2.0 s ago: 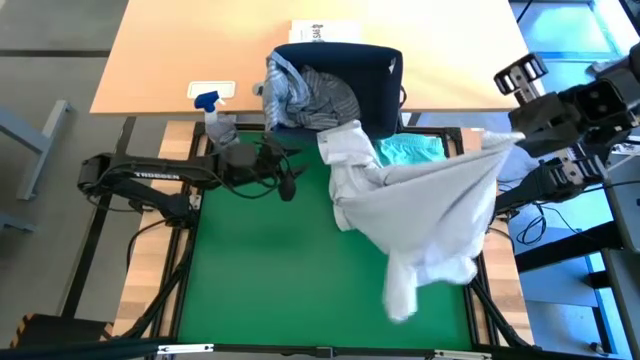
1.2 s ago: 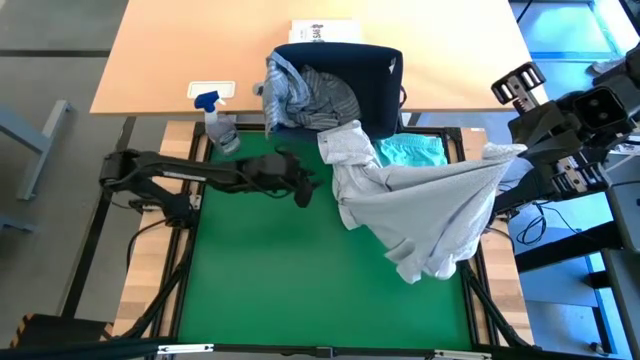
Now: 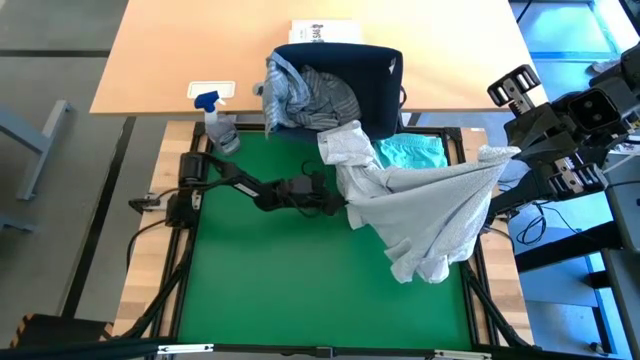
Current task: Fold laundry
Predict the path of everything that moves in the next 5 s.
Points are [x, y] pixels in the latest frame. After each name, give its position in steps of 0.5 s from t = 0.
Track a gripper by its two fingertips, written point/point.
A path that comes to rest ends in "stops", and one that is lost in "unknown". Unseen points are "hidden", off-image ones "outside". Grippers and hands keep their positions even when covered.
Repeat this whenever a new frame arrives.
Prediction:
white collared shirt: [414, 200] [413, 201] [409, 202] [403, 203] [402, 203] [401, 204] [401, 204] [391, 206] [348, 217] [304, 228] [286, 234]
robot's left gripper: [347, 198]/[352, 201] [355, 198]/[355, 201] [354, 200]/[354, 200] [328, 232]/[328, 232] [331, 207]/[335, 213] [340, 207]/[343, 216] [348, 213]/[348, 214] [330, 198]/[330, 198] [266, 149]/[266, 149] [244, 186]/[244, 186] [242, 214]/[242, 214]
robot's right gripper: [516, 155]/[516, 155] [511, 156]/[511, 156] [503, 158]/[503, 158] [496, 162]/[496, 162] [489, 165]/[489, 165] [489, 166]/[489, 166] [489, 166]/[489, 166] [481, 169]/[481, 169] [396, 162]/[393, 155] [325, 164]/[329, 147] [264, 175]/[266, 161]

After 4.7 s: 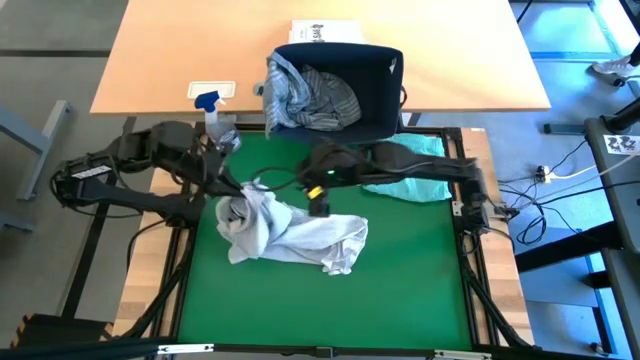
robot's left gripper: [247, 197]/[247, 197] [242, 216]/[242, 216] [242, 216]/[242, 217] [256, 217]/[256, 218] [302, 237]/[302, 239] [274, 241]/[276, 249] [290, 286]/[294, 292] [297, 264]/[301, 272] [293, 252]/[293, 253] [272, 206]/[272, 207] [248, 190]/[248, 191]
robot's right gripper: [295, 187]/[296, 171] [252, 200]/[251, 187] [248, 211]/[247, 211] [304, 166]/[304, 166] [359, 168]/[359, 168] [356, 166]/[356, 166] [359, 181]/[359, 180] [359, 181]/[359, 181] [359, 176]/[359, 176] [353, 174]/[353, 174] [315, 185]/[315, 173]

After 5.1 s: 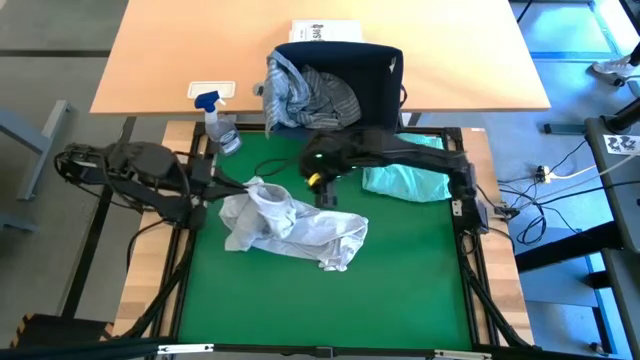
white collared shirt: [289, 225] [289, 225] [289, 225] [307, 211] [325, 197] [341, 181] [343, 185] [343, 188] [338, 192] [334, 196] [311, 209]
robot's left gripper: [246, 191]/[246, 192] [247, 194]/[246, 195] [247, 193]/[247, 195] [249, 184]/[248, 186] [243, 156]/[245, 170] [242, 168]/[247, 179] [283, 168]/[290, 180] [306, 144]/[314, 155] [324, 150]/[328, 161] [303, 174]/[303, 174] [240, 199]/[240, 199]
robot's right gripper: [307, 193]/[306, 179] [277, 218]/[271, 205] [275, 217]/[274, 215] [282, 196]/[282, 195] [303, 154]/[303, 153] [346, 97]/[347, 96] [341, 114]/[342, 112] [338, 119]/[338, 118] [334, 122]/[335, 121] [327, 133]/[328, 131] [322, 177]/[323, 160]

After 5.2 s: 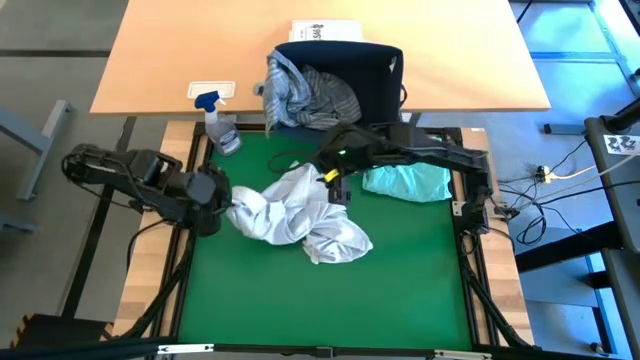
white collared shirt: [299, 215] [299, 220] [299, 222] [299, 219] [302, 204] [305, 168] [307, 136] [304, 171] [311, 194] [317, 215] [326, 281]
robot's left gripper: [233, 206]/[233, 207] [229, 228]/[229, 228] [227, 230]/[227, 230] [229, 228]/[229, 228] [229, 210]/[229, 211] [204, 120]/[204, 120] [203, 121]/[203, 121] [221, 147]/[221, 147] [240, 171]/[241, 172] [259, 225]/[259, 225] [265, 307]/[265, 307]
robot's right gripper: [318, 180]/[319, 163] [296, 191]/[296, 178] [292, 203]/[291, 194] [294, 190]/[294, 189] [317, 148]/[317, 148] [374, 97]/[374, 96] [401, 52]/[401, 52] [363, 129]/[363, 129] [350, 175]/[350, 175] [364, 232]/[364, 232] [393, 314]/[393, 314]

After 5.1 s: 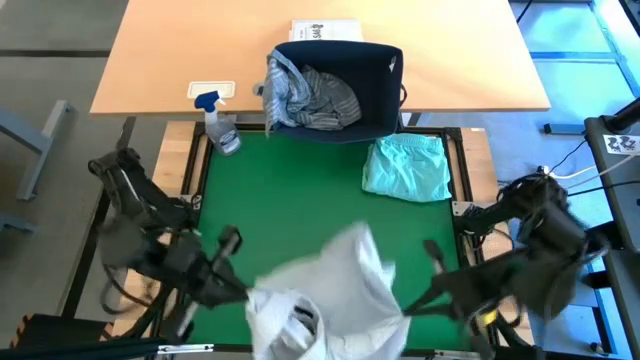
white collared shirt: [329, 303] [324, 283] [316, 253] [314, 251] [312, 249] [311, 252] [312, 259] stops
robot's left gripper: [253, 294]/[253, 294] [269, 209]/[269, 209] [263, 187]/[263, 188] [259, 187]/[263, 194] [279, 254]/[281, 261] [256, 300]/[257, 306] [256, 267]/[256, 273] [256, 255]/[257, 260] [256, 249]/[258, 254] stops
robot's right gripper: [403, 311]/[403, 311] [377, 203]/[377, 203] [356, 175]/[357, 175] [345, 181]/[352, 174] [352, 257]/[354, 245] [372, 291]/[374, 279] [326, 249]/[329, 236] [293, 221]/[296, 211] [294, 205]/[302, 200] [296, 209]/[304, 206] [299, 210]/[299, 209]

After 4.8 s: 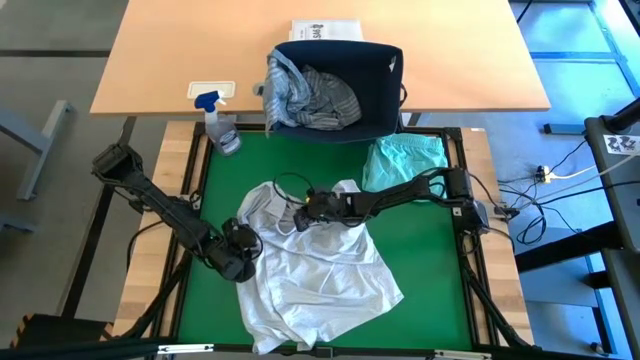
white collared shirt: [312, 266] [310, 259] [310, 255] [310, 252] [311, 252] [311, 252] [312, 252] [314, 253] [315, 253] [322, 255] [335, 258]
robot's left gripper: [257, 247]/[259, 252] [252, 249]/[254, 254] [247, 252]/[249, 256] [249, 220]/[251, 225] [244, 216]/[247, 220] [233, 221]/[236, 225] [243, 215]/[246, 218] [235, 220]/[238, 223] [255, 250]/[256, 254] [231, 230]/[234, 234] [255, 234]/[258, 238]
robot's right gripper: [297, 211]/[301, 209] [309, 181]/[309, 180] [326, 143]/[326, 142] [325, 174]/[329, 165] [349, 224]/[352, 214] [382, 193]/[385, 184] [369, 224]/[371, 214] [390, 215]/[393, 206] [357, 280]/[358, 269] [402, 312]/[404, 301] [388, 306]/[389, 295]

